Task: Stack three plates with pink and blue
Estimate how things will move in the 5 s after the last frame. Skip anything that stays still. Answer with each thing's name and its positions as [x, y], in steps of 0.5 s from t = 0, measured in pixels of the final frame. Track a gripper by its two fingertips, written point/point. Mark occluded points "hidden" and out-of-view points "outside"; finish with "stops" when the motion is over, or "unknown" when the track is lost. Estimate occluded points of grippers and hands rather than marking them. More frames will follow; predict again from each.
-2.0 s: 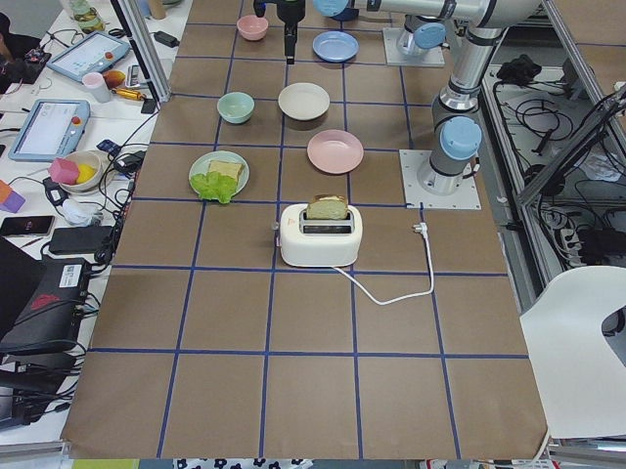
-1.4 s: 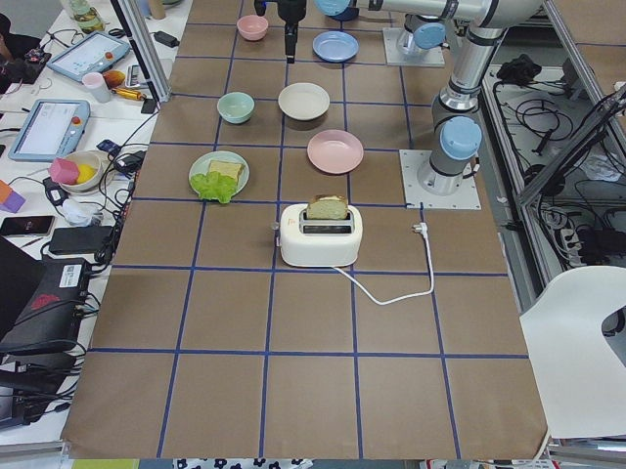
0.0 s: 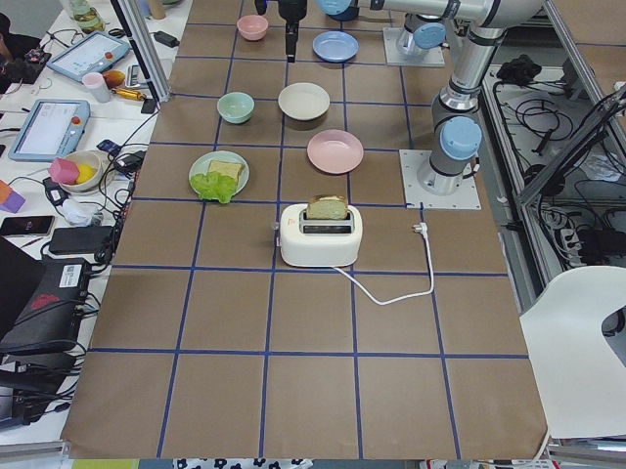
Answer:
robot's right gripper: outside outside outside outside outside outside [301, 0]/outside [308, 4]/outside [317, 9]/outside [326, 21]/[326, 9] [333, 27]/[333, 16]

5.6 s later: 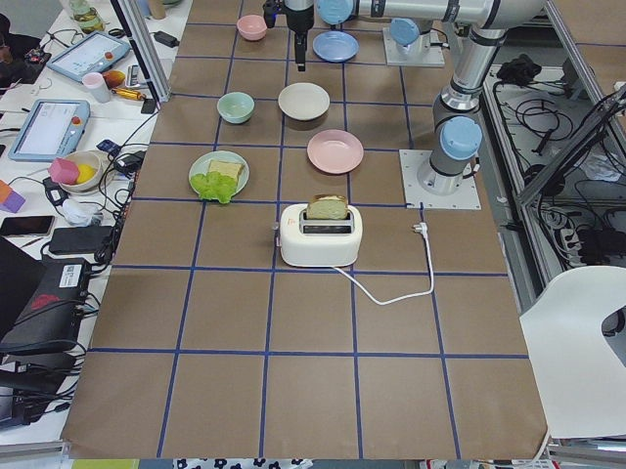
pink plate: [335, 151] [335, 151] [335, 151] [335, 151] [334, 151] [326, 144] [314, 129] [307, 107] [301, 89] [301, 92] [303, 98]
blue plate: [335, 46] [335, 46] [335, 46] [335, 46] [335, 47] [334, 47] [333, 45] [330, 42] [326, 39] [324, 36] [322, 33]
robot's left gripper: [301, 72]/[303, 53] [322, 99]/[324, 82] [333, 130]/[335, 115] [339, 136]/[340, 126] [339, 136]/[340, 131] [334, 130]/[334, 130] [318, 107]/[318, 106] [312, 83]/[312, 83] [309, 71]/[310, 71] [309, 76]/[309, 76] [310, 80]/[312, 74]
robot's right gripper: [334, 32]/[335, 22] [333, 34]/[334, 26] [332, 37]/[334, 30] [334, 38]/[334, 33] [336, 40]/[336, 38] [335, 39]/[335, 38] [334, 37]/[334, 36] [333, 33]/[333, 32] [329, 25]/[329, 25] [327, 22]/[327, 22] [326, 18]/[326, 18]

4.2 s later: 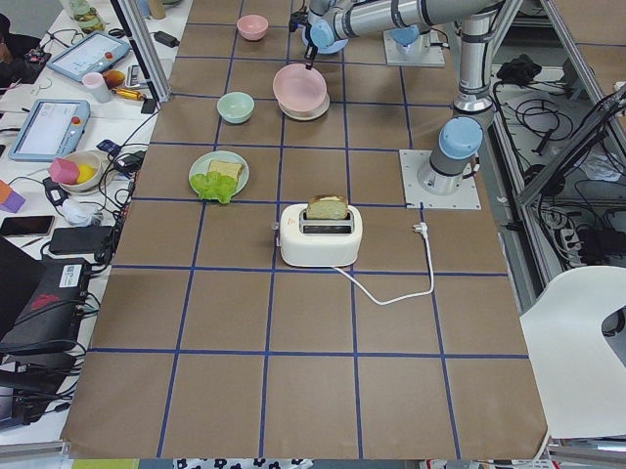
blue plate: [325, 37] [323, 35] [321, 33] [310, 48] [300, 63] [299, 72] [298, 81] [297, 90] [299, 91] [300, 93] [301, 96]
robot's left gripper: [308, 71]/[308, 71] [309, 79]/[310, 78] [310, 77]/[313, 68] [311, 70]/[313, 55] [316, 68]/[317, 52] [315, 71]/[315, 54] [311, 72]/[312, 54] [310, 72]/[311, 54] [306, 71]/[305, 53] stops
robot's right gripper: [328, 24]/[328, 23] [327, 22]/[327, 22] [325, 17]/[325, 17] [321, 27]/[321, 27] [310, 48]/[310, 47] [301, 66]/[301, 66] [302, 73]/[302, 72] [303, 76]/[303, 76] [305, 77]/[305, 77] [304, 78]/[305, 76] [291, 66]/[294, 58]

